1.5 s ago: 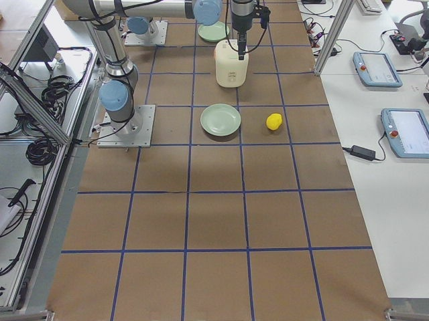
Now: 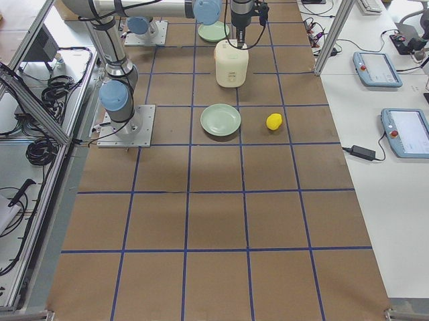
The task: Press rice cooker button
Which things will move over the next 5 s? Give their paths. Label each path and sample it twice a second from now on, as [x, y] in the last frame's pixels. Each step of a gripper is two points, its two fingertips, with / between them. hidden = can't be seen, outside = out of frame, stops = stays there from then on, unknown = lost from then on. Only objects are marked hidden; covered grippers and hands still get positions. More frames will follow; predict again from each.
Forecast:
robot's right gripper: [240, 46]/[240, 50] [235, 40]/[235, 40] [231, 45]/[231, 45] [235, 47]/[235, 47] [236, 49]/[236, 49] [239, 48]/[239, 48] [238, 51]/[238, 51] [237, 53]/[237, 53] [236, 54]/[236, 54] stops

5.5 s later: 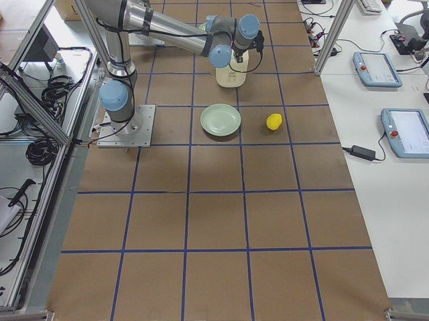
cream rice cooker lid: [231, 51] [231, 51] [231, 51] [231, 51] [231, 49] [232, 43] [232, 34] [231, 27] stops
robot's right gripper: [236, 56]/[236, 56] [235, 57]/[235, 57] [235, 57]/[235, 57] [235, 58]/[235, 58] [235, 57]/[235, 57] [234, 48]/[236, 56] [238, 46]/[242, 61] [239, 33]/[243, 48] [240, 34]/[245, 48] [242, 46]/[246, 59] [242, 44]/[245, 58]

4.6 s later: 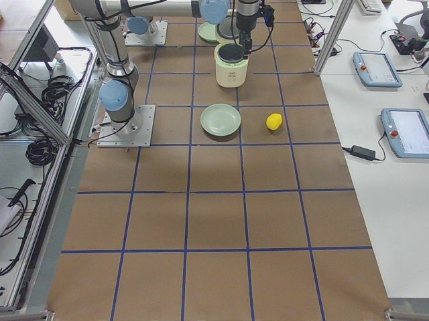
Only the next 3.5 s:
robot's right gripper: [242, 46]/[245, 60] [241, 43]/[245, 58] [240, 41]/[244, 56] [235, 41]/[239, 55] [234, 43]/[238, 58] [234, 43]/[238, 58] [233, 45]/[236, 60] [234, 46]/[235, 60]

